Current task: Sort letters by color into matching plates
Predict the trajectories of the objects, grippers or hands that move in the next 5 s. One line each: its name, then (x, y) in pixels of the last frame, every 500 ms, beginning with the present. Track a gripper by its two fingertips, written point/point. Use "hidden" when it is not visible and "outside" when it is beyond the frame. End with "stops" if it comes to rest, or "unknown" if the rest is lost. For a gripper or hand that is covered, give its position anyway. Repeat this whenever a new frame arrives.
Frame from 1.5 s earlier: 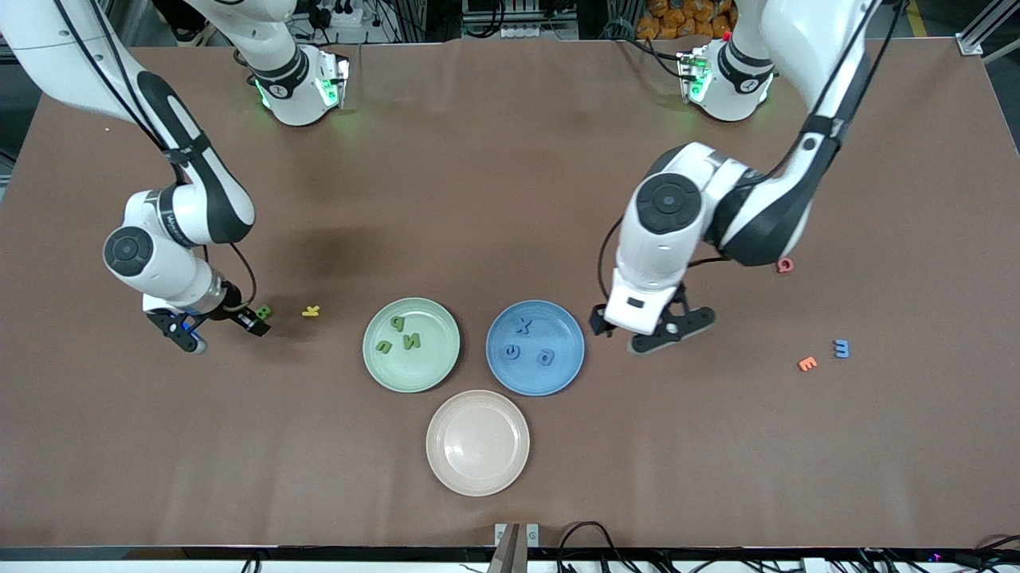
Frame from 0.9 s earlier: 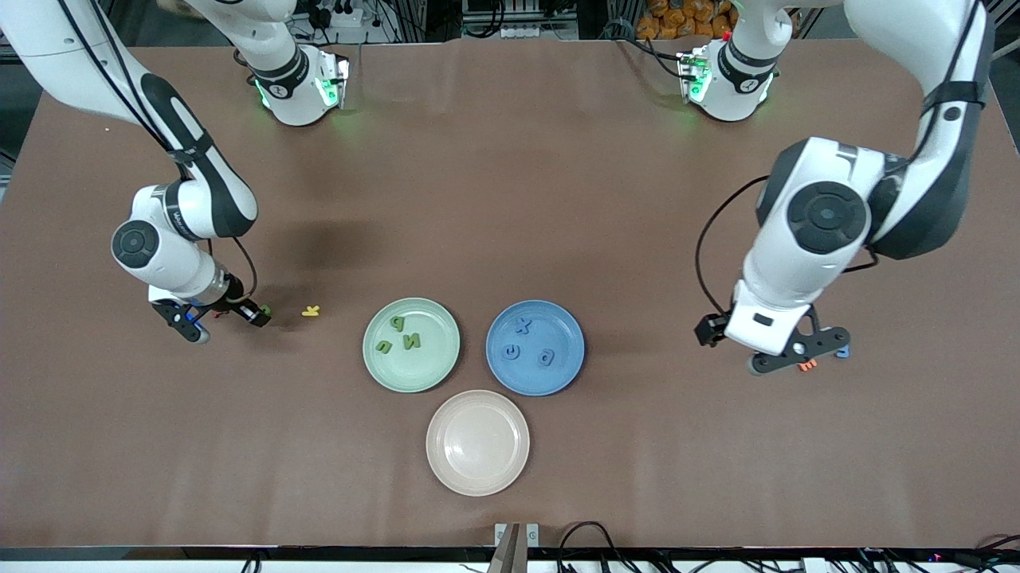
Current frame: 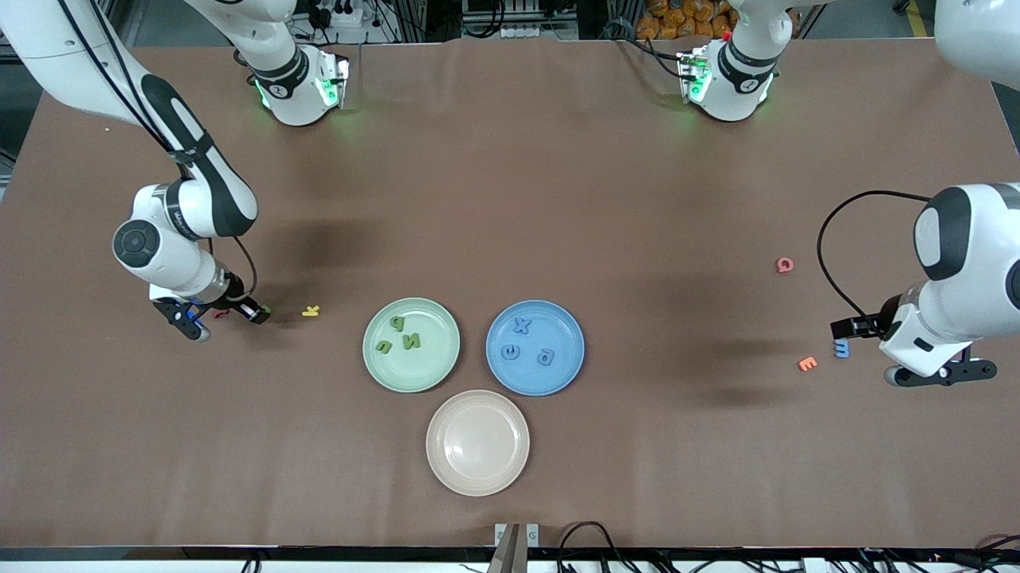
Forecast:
green letter: (265, 312) (265, 312) (265, 312) (265, 312) hidden hidden hidden hidden (384, 334) (391, 336) (392, 336)
blue letter E: (841, 349) (841, 349) (841, 349) (841, 349) hidden hidden (848, 350) (854, 351) (856, 353) (818, 353) (749, 348)
robot's left gripper: (840, 334)/(893, 327) (847, 337)/(896, 334) (837, 352)/(882, 347) (833, 361)/(876, 356) (824, 358)/(866, 353) (826, 353)/(867, 348) (842, 348)/(867, 345) (848, 346)/(860, 344) (856, 353)/(868, 351) (817, 353)/(829, 350) (742, 347)/(753, 341)
robot's right gripper: (249, 304)/(265, 317) (253, 305)/(267, 318) (256, 308)/(267, 318) (258, 310)/(266, 317) (262, 311)/(271, 318) (306, 309)/(314, 318) (351, 305)/(358, 314) (374, 315)/(381, 324) (383, 324)/(390, 333) (379, 317)/(396, 344) (375, 321)/(394, 351)

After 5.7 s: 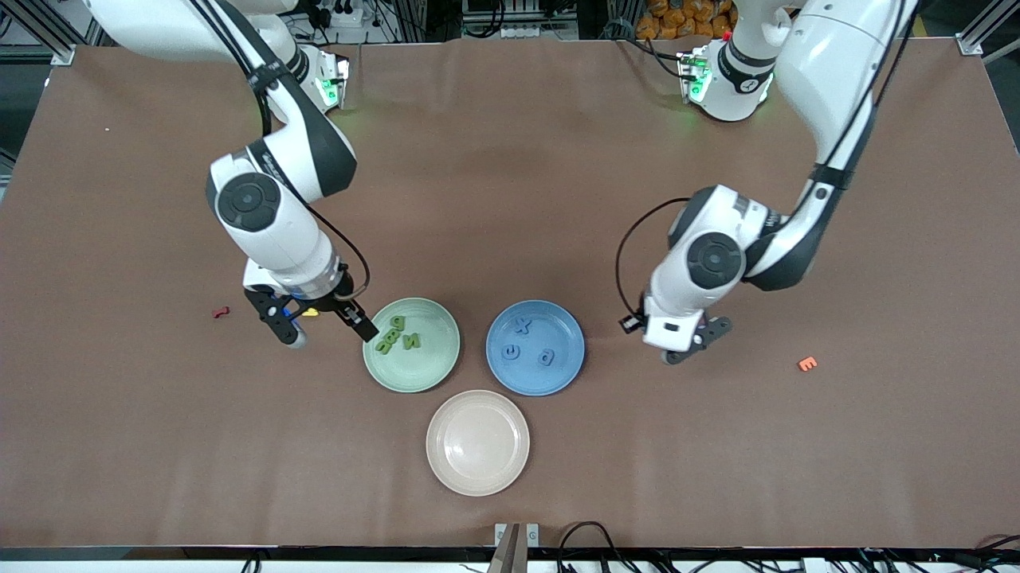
blue letter E: (631, 325) (571, 328) (560, 331) (551, 333) stops
robot's left gripper: (640, 324)/(650, 317) (575, 332)/(585, 325) (542, 337)/(566, 324) (626, 354)/(667, 336) (712, 332)/(757, 314) (743, 279)/(791, 266) (773, 266)/(824, 250) (803, 253)/(860, 245) (821, 238)/(884, 236) (826, 232)/(892, 231) (826, 232)/(891, 230)
robot's right gripper: (345, 303)/(373, 335) (277, 291)/(316, 319) (181, 286)/(230, 307) (115, 271)/(172, 280) (91, 264)/(149, 264) (82, 253)/(142, 251) (62, 239)/(127, 236) (49, 234)/(117, 231) (47, 230)/(115, 227) (36, 233)/(106, 229) (27, 234)/(100, 232)

